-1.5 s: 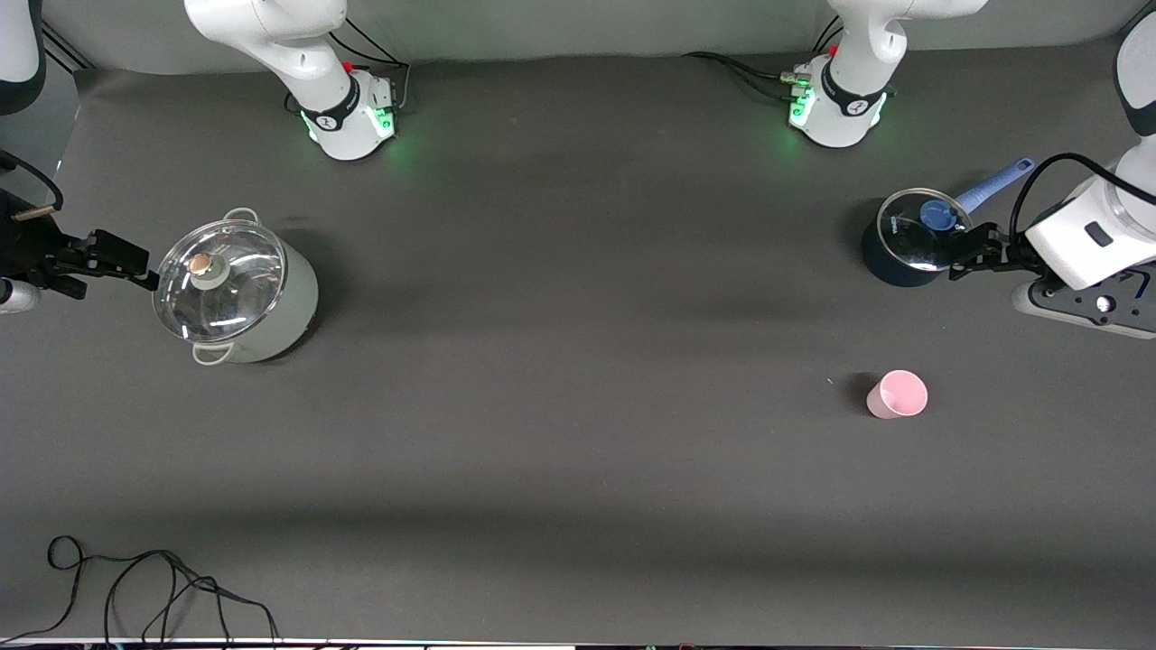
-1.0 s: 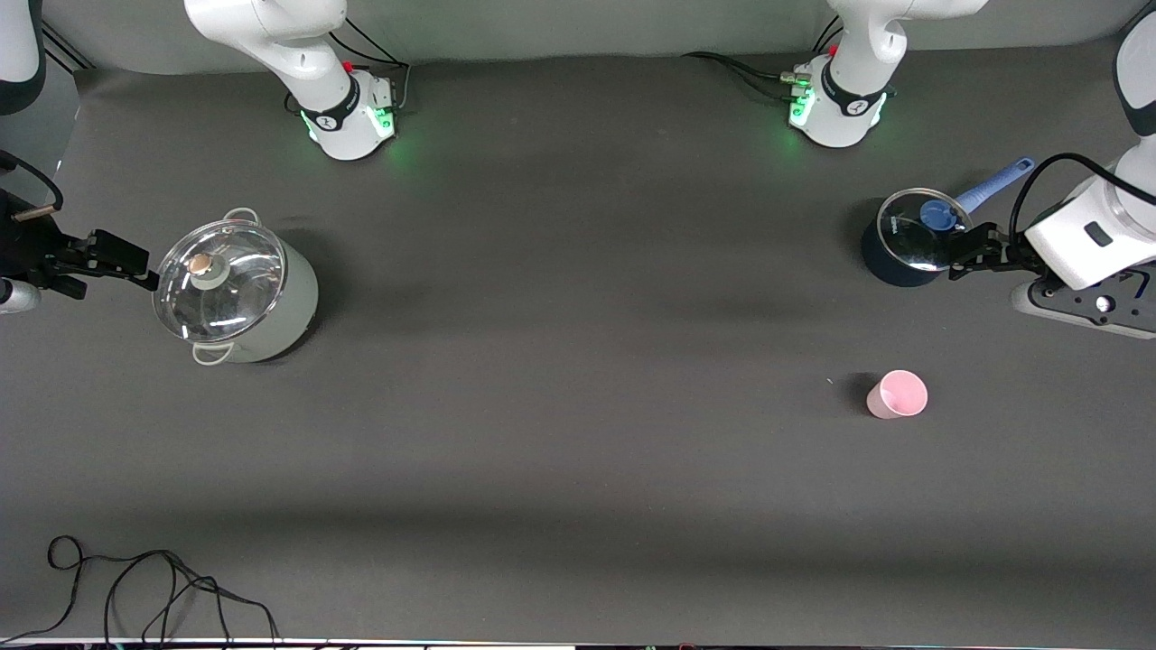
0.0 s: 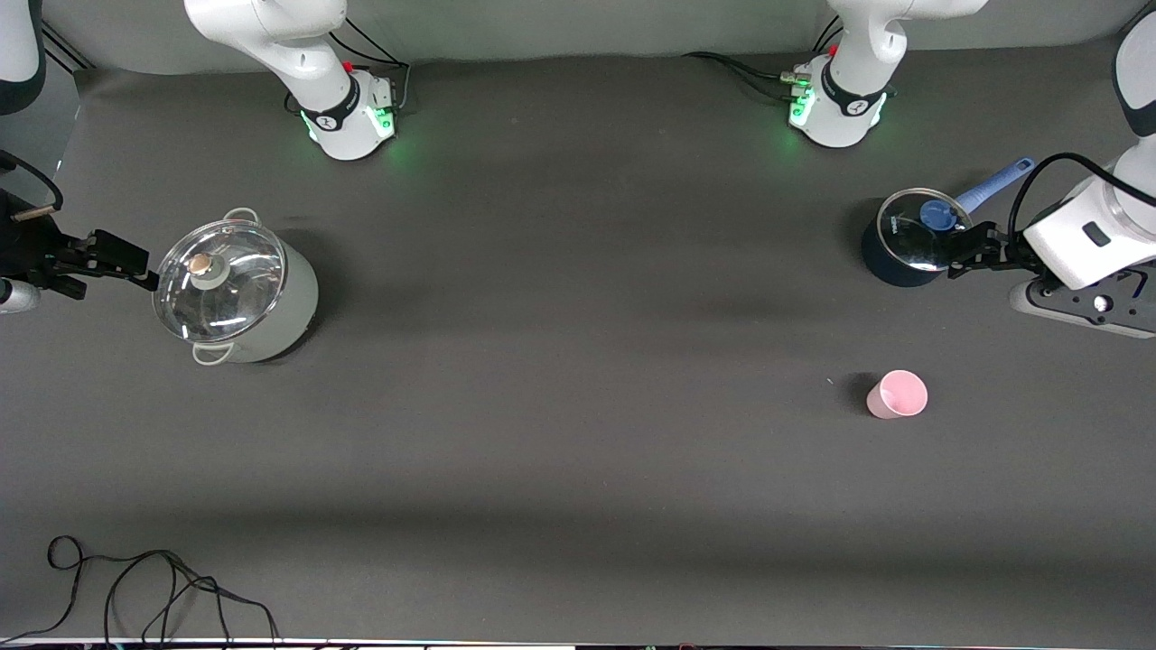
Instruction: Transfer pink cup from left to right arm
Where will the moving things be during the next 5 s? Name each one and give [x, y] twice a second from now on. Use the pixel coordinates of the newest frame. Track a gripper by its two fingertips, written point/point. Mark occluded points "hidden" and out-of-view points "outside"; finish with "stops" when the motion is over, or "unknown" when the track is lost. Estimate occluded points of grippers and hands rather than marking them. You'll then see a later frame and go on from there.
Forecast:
robot's left gripper: [953, 273]/[1029, 289] [956, 263]/[1030, 289] [1046, 241]/[1096, 298] [1084, 266]/[1104, 330] [1011, 310]/[1013, 366] [976, 344]/[986, 393] [942, 357]/[953, 405] [922, 365]/[934, 411] [901, 370]/[913, 417] [881, 376]/[893, 424] [872, 384]/[881, 422]
robot's right gripper: [86, 292]/[153, 284] [78, 297]/[147, 289] [77, 297]/[146, 289] [76, 293]/[144, 286] [70, 290]/[138, 283] stops

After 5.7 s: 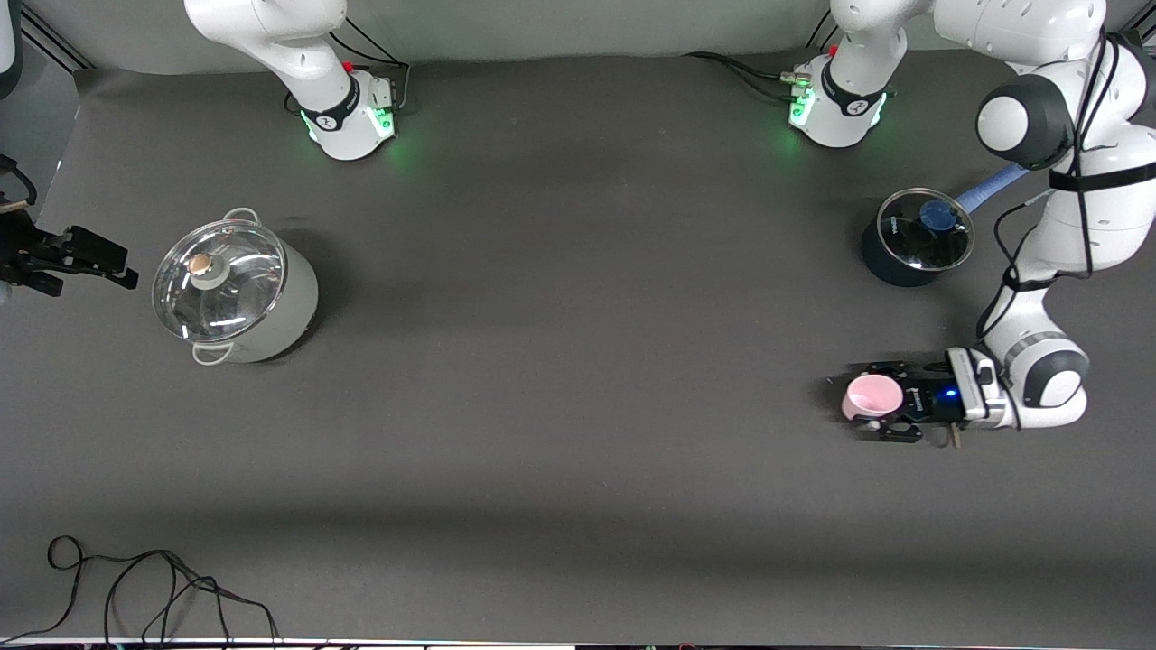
pink cup: [872, 397] [791, 431] [676, 453] [588, 419] [505, 376] [470, 360] [453, 353] stops
robot's left gripper: [846, 386]/[852, 418] [768, 415]/[774, 451] [647, 448]/[658, 487] [556, 427]/[574, 469] [484, 383]/[507, 427] [420, 345]/[443, 386] [425, 353]/[449, 394] stops
robot's right gripper: [63, 289]/[132, 283] [62, 283]/[129, 285] [75, 249]/[124, 277] [118, 246]/[170, 273] [214, 225]/[267, 258] [326, 205]/[378, 245] [363, 233]/[413, 276] [386, 275]/[435, 318] [396, 302]/[442, 345] [400, 311]/[445, 353] [407, 321]/[449, 360]

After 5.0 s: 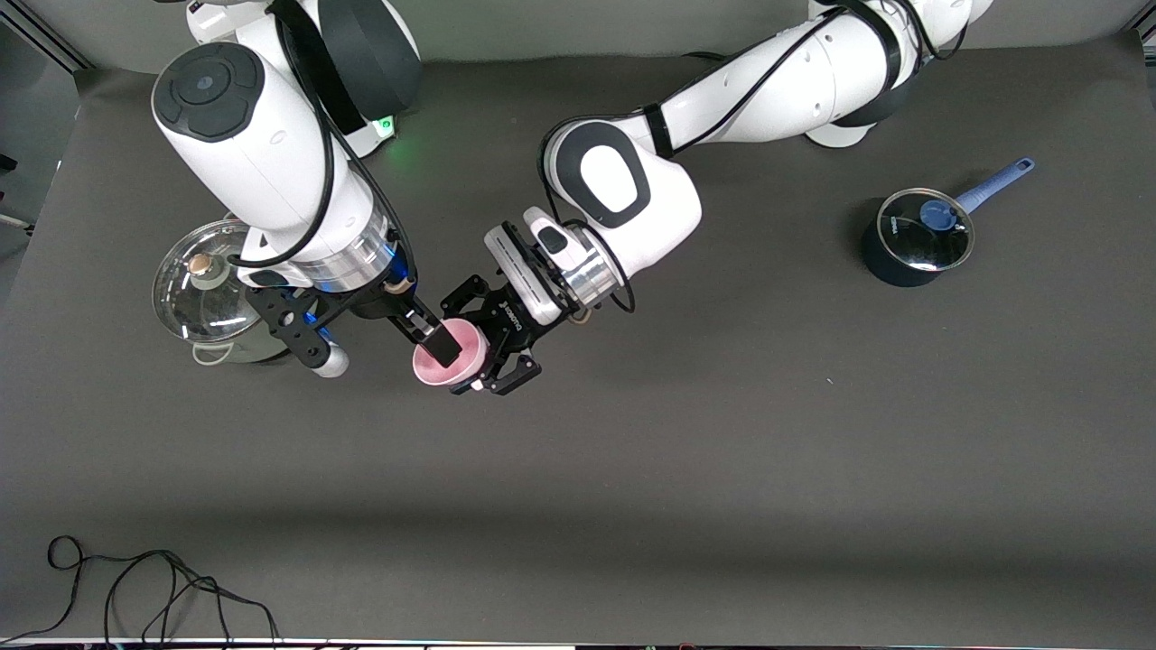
pink cup: [452, 352] [450, 353] [452, 354] [429, 364] [337, 404] [245, 444] [100, 415] [143, 437] [176, 448] [202, 455] [227, 462]
robot's left gripper: [425, 354]/[449, 394] [424, 353]/[447, 393] [426, 356]/[449, 396] [426, 355]/[453, 401] [425, 347]/[461, 405] [435, 363]/[470, 421] [538, 433]/[561, 504] [692, 395]/[692, 469] [787, 309]/[782, 382] [868, 249]/[911, 312] [894, 283]/[971, 308]
robot's right gripper: [407, 321]/[449, 360] [421, 335]/[440, 353] [430, 343]/[431, 344] [430, 342]/[432, 343] [407, 364]/[408, 365] [242, 430]/[242, 431] [65, 412]/[66, 412] [102, 443]/[103, 443] [189, 458]/[190, 458] [201, 464]/[203, 464] [205, 465]/[207, 465]

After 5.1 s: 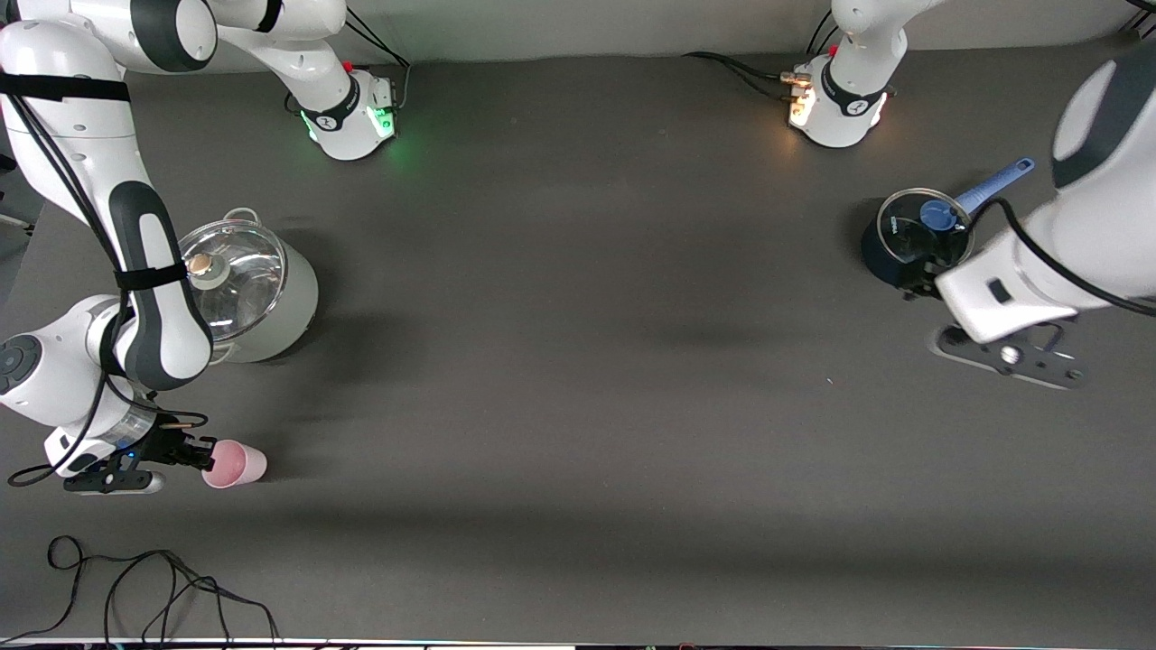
robot's left gripper: [910, 292]/[988, 313] [935, 305]/[1016, 322] [924, 302]/[1003, 320] [911, 300]/[988, 315] [911, 295]/[989, 300] [927, 295]/[1003, 303] [948, 289]/[1023, 301] [945, 292]/[1021, 304] [944, 293]/[1019, 306] [943, 294]/[1018, 306] [934, 293]/[1008, 306]
robot's right gripper: [206, 465]/[207, 465] [202, 466]/[216, 466] [180, 450]/[225, 448] [120, 386]/[170, 381] [74, 312]/[129, 307] [93, 297]/[154, 298] [66, 280]/[131, 281] [68, 282]/[135, 282] [71, 282]/[138, 282] [69, 283]/[137, 282] [72, 278]/[142, 271]

